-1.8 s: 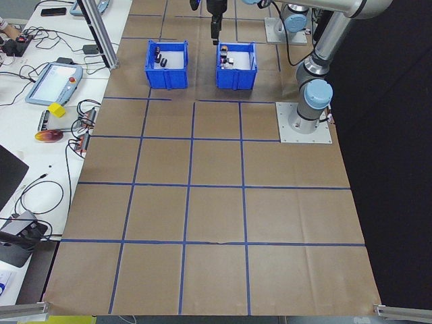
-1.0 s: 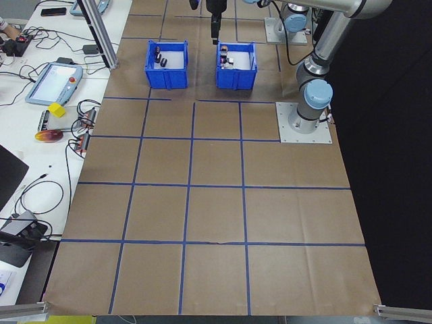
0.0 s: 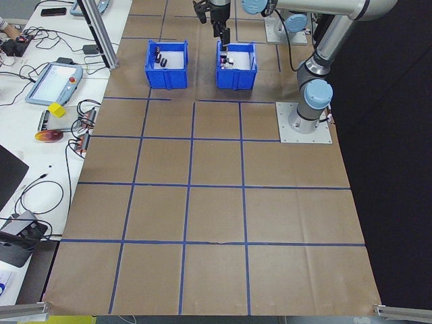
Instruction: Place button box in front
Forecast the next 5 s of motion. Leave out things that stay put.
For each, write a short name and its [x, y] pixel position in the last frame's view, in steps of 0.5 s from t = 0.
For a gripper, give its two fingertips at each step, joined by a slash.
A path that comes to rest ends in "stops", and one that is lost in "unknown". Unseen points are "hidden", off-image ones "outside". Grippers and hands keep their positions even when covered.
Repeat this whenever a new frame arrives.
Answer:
blue bin with push buttons: [236, 65] [236, 65] [236, 65] [236, 65] [236, 65] [236, 65] [237, 65] [237, 65] [238, 64] [215, 64] [189, 63]
blue bin with dark cylinders: [167, 64] [167, 64] [167, 64] [167, 64] [167, 64] [167, 64] [162, 55] [158, 45] [153, 35] [163, 18] [173, 4]
left gripper: outside outside [176, 17]/[193, 20] [176, 29]/[193, 31] [175, 44]/[193, 45] [175, 60]/[192, 59] [173, 51]/[186, 50] [171, 41]/[180, 40] [170, 30]/[174, 30] outside outside
right gripper: [217, 37]/[225, 45] [228, 40]/[241, 46] [238, 43]/[257, 46] [242, 48]/[261, 50] [244, 54]/[261, 55] [245, 60]/[262, 60] [248, 59]/[261, 59] [251, 59]/[260, 59] [255, 58]/[259, 58] [233, 58]/[237, 58] [207, 56]/[211, 56]

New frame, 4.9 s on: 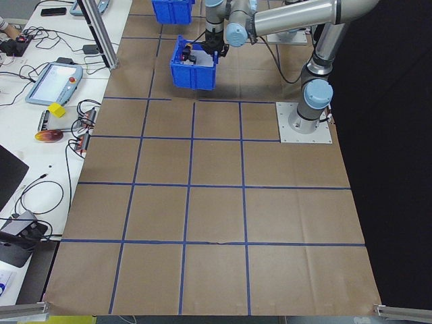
blue bin with push buttons: [194, 64] [169, 58] [166, 59] [167, 61] stops
blue bin with dark cylinders: [173, 4] hidden hidden hidden hidden [216, 18] [220, 28] [223, 40] [226, 49] [227, 55] [227, 55]
left gripper: outside outside outside outside outside outside outside outside [241, 44]/[245, 45] [241, 50]/[248, 50] [233, 41]/[243, 42]
right gripper: [213, 57]/[217, 57] [186, 51]/[190, 51] [178, 48]/[187, 48] [174, 45]/[188, 46] [171, 42]/[190, 43] [183, 34]/[198, 45] [196, 38]/[206, 47] [209, 42]/[213, 50] [216, 46]/[217, 53] stops

